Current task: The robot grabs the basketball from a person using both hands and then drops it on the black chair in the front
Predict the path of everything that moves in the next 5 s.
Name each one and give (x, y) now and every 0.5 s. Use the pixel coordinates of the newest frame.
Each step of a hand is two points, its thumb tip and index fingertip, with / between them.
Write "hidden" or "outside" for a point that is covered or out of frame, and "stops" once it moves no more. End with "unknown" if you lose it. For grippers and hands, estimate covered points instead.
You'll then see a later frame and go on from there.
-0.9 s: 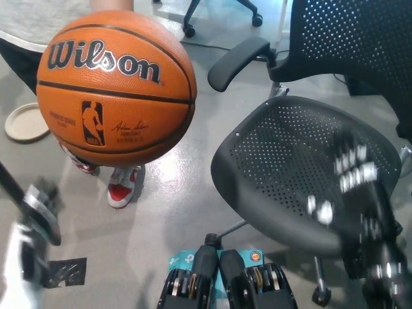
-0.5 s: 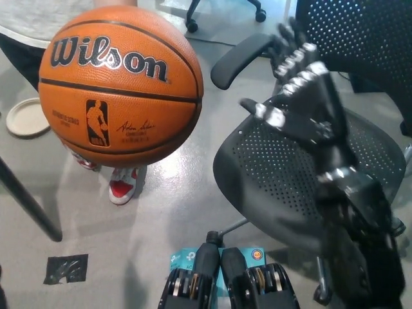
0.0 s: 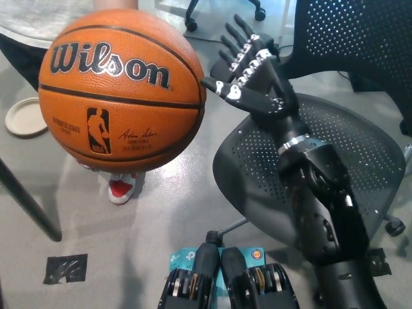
orange basketball: (122, 91) (129, 76) (140, 110) (142, 115) (149, 103) (201, 55) (275, 37) (307, 65) (328, 122) (359, 112) (321, 112)
left robot hand: hidden (3, 81) (36, 85) (76, 88) (107, 80) (173, 16) (261, 5) (296, 27) (323, 57) (278, 55) (269, 115)
right robot hand: (203, 81)/(236, 16) (210, 66)/(211, 17) (209, 101)/(213, 81) (202, 110)/(209, 82) (208, 98)/(218, 72) (265, 50)/(277, 29) (347, 20)/(361, 11) (376, 33)/(390, 37) (384, 54)/(399, 55) outside outside
human hand: outside outside outside outside outside (165, 102)/(149, 135) (138, 70)/(103, 99) (96, 44)/(82, 62) (72, 41)/(80, 52) (57, 44)/(73, 59) (61, 48)/(72, 62)

